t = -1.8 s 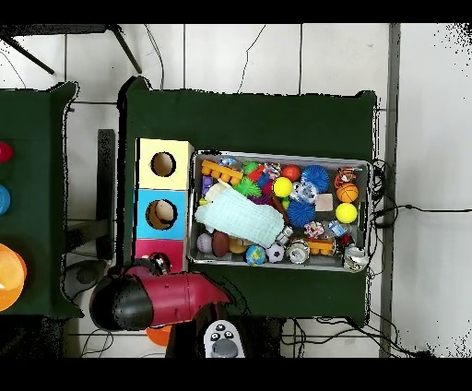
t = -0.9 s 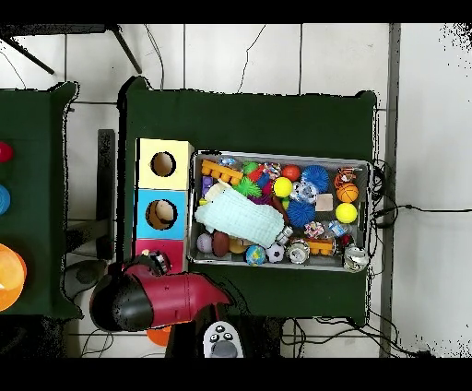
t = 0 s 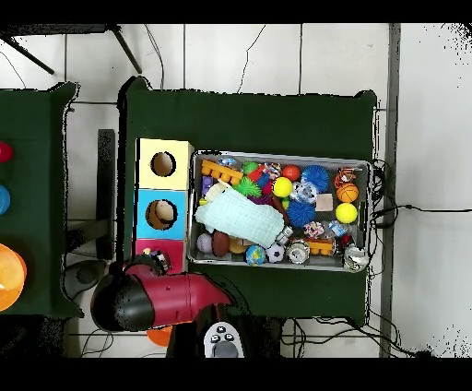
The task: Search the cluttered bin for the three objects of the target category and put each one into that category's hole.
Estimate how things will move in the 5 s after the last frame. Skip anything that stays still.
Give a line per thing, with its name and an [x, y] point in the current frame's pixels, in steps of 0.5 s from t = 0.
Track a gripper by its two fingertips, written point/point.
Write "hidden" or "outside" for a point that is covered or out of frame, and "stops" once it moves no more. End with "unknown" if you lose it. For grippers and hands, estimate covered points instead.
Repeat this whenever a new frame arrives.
robot gripper: [147, 252]/[168, 271] [147, 252]/[169, 272] [149, 254]/[169, 271] [154, 258]/[166, 268] [155, 257]/[167, 267] [158, 253]/[170, 262] [171, 245]/[183, 253] [194, 237]/[206, 246] [208, 235]/[219, 244] [221, 233]/[232, 242] [233, 233]/[244, 242]

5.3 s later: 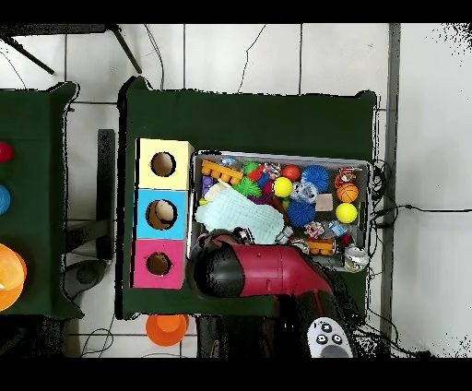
robot gripper: [232, 234]/[243, 243] [226, 235]/[238, 243] [229, 232]/[240, 241] [238, 229]/[251, 237] [257, 234]/[266, 229] [266, 235]/[274, 222] [261, 231]/[268, 219] [258, 229]/[266, 217] [262, 229]/[269, 217] stops

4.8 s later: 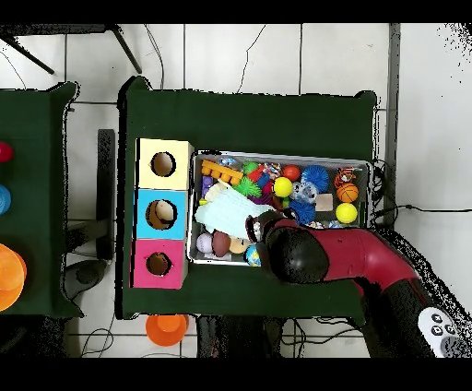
robot gripper: [265, 229]/[272, 216] [260, 230]/[267, 218] [256, 230]/[263, 218] [258, 231]/[266, 218] [263, 232]/[271, 220] [263, 234]/[271, 221] [259, 229]/[266, 216] [254, 218]/[260, 205] [273, 213]/[278, 200] [282, 209]/[287, 196] [290, 207]/[294, 193]

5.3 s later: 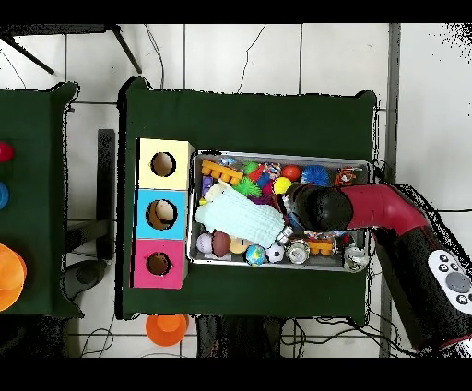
robot gripper: [295, 207]/[298, 193] [302, 201]/[304, 187] [306, 205]/[308, 190] [305, 208]/[305, 193] [303, 209]/[304, 195] [303, 209]/[304, 195] [300, 215]/[303, 201] [299, 213]/[305, 201] [305, 202]/[317, 194] [317, 187]/[330, 187] [320, 178]/[334, 181]

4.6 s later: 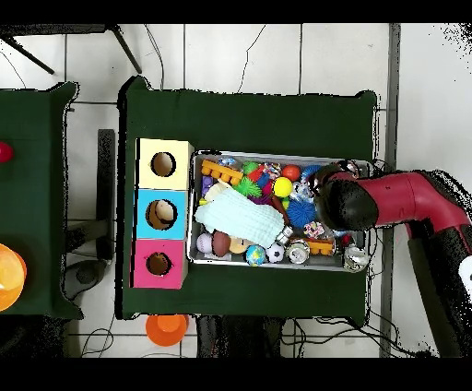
robot gripper: [319, 184]/[333, 185] [320, 176]/[334, 180] [320, 174]/[333, 179] [322, 174]/[335, 179] [322, 173]/[336, 179] [323, 176]/[337, 181] [321, 177]/[334, 183] [316, 179]/[329, 185] [312, 182]/[326, 188] [316, 184]/[329, 190] [326, 190]/[339, 196]

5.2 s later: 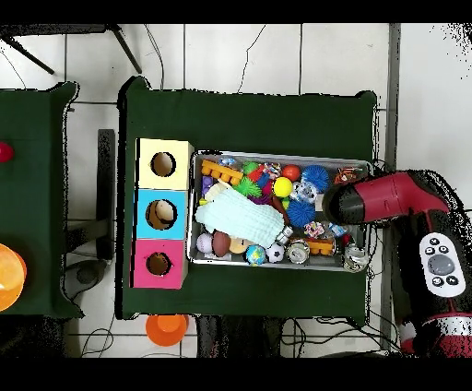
robot gripper: [330, 193]/[343, 198] [331, 193]/[344, 199] [332, 194]/[345, 200] [332, 194]/[345, 200] [331, 193]/[344, 198] [328, 187]/[341, 193] [325, 186]/[338, 192] [324, 185]/[337, 191] [325, 184]/[338, 190] stops

